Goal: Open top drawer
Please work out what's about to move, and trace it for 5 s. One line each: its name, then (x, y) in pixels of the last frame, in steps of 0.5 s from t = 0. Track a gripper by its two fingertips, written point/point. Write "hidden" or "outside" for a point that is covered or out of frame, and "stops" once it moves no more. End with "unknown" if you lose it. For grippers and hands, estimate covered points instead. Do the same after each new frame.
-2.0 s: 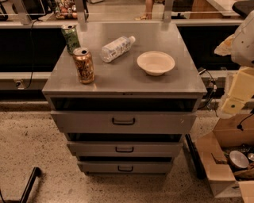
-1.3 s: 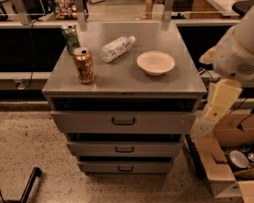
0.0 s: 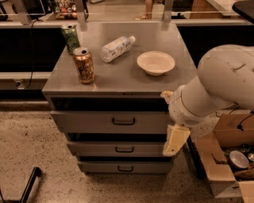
gray drawer with black handle: (123, 118) (123, 118) (123, 118) (123, 118) (123, 118) (123, 118) (123, 118) (123, 121) (123, 128) stops
robot gripper with yellow fingers: (161, 94)/(166, 155) (158, 99)/(161, 156) (154, 104)/(157, 158) (153, 107)/(155, 157) (158, 105)/(157, 152) (157, 104)/(156, 148) (155, 107)/(154, 142) (155, 114)/(155, 137) (156, 127)/(157, 138) (156, 129)/(157, 141) (156, 119)/(159, 145)

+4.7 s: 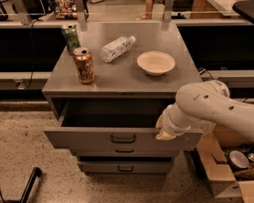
gray drawer with black handle: (123, 128) (123, 127) (123, 127) (123, 127) (123, 127) (123, 128) (123, 132) (123, 135) stops
robot gripper with yellow fingers: (156, 126)/(157, 138) (156, 116)/(160, 149) (156, 109)/(163, 158) (155, 116)/(162, 156) (156, 123)/(163, 156) (158, 128)/(166, 159) (158, 134)/(170, 165) (158, 140)/(172, 170) (158, 131)/(170, 162) (156, 118)/(164, 146) (153, 117)/(157, 130)

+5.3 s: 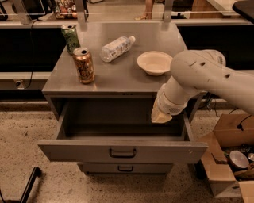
gray drawer with black handle: (123, 136) (123, 136) (123, 136) (123, 136) (123, 136) (123, 139) (122, 146) (122, 148) (122, 152) (122, 155) (122, 155)
robot gripper with yellow fingers: (152, 119)/(154, 121) (151, 127)/(152, 129) (150, 135)/(151, 137) (150, 138)/(151, 140) (150, 139)/(152, 141) (151, 145)/(153, 147) (152, 155)/(155, 158) (154, 158)/(156, 161) (157, 167)/(160, 170) (159, 172)/(162, 176) (159, 169)/(162, 172)

